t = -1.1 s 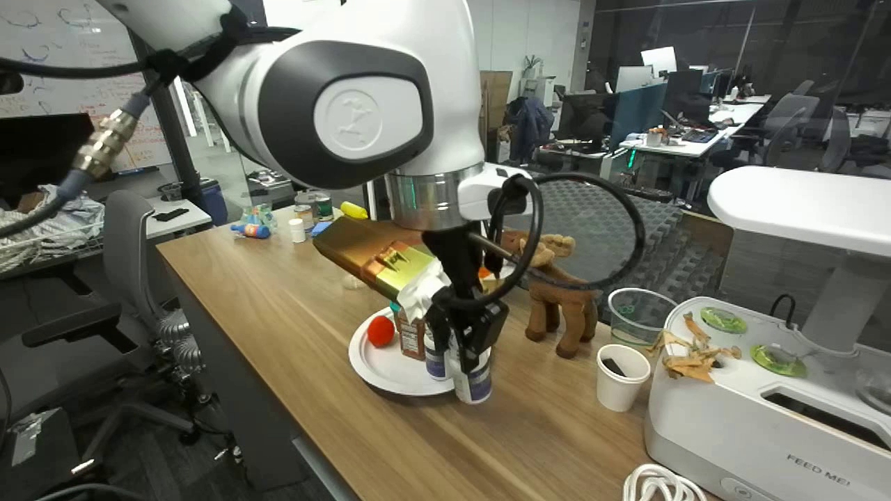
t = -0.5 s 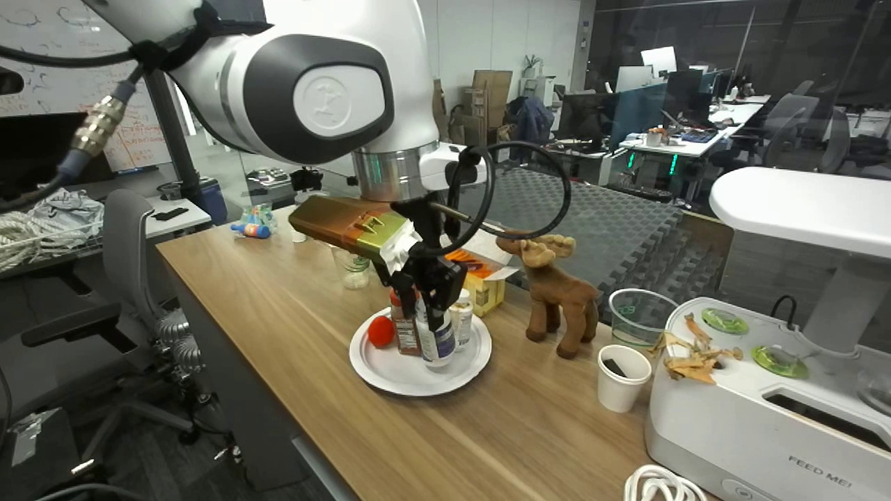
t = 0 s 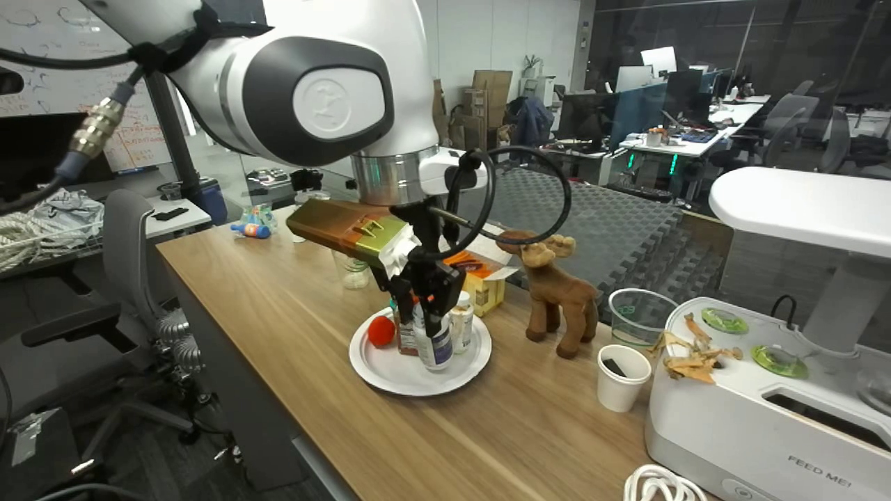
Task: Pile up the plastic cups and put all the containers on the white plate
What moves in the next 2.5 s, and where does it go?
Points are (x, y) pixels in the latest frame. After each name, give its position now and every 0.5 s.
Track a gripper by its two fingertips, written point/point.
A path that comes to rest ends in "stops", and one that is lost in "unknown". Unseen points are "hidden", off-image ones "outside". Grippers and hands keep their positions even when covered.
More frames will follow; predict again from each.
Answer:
white pill bottle with purple label: (433, 340) (413, 342) (403, 344) stops
gripper: (432, 333)/(410, 322) (414, 341)/(391, 329) (399, 339)/(376, 328) (397, 346)/(374, 336) (409, 345)/(375, 333) (446, 306)/(390, 292)

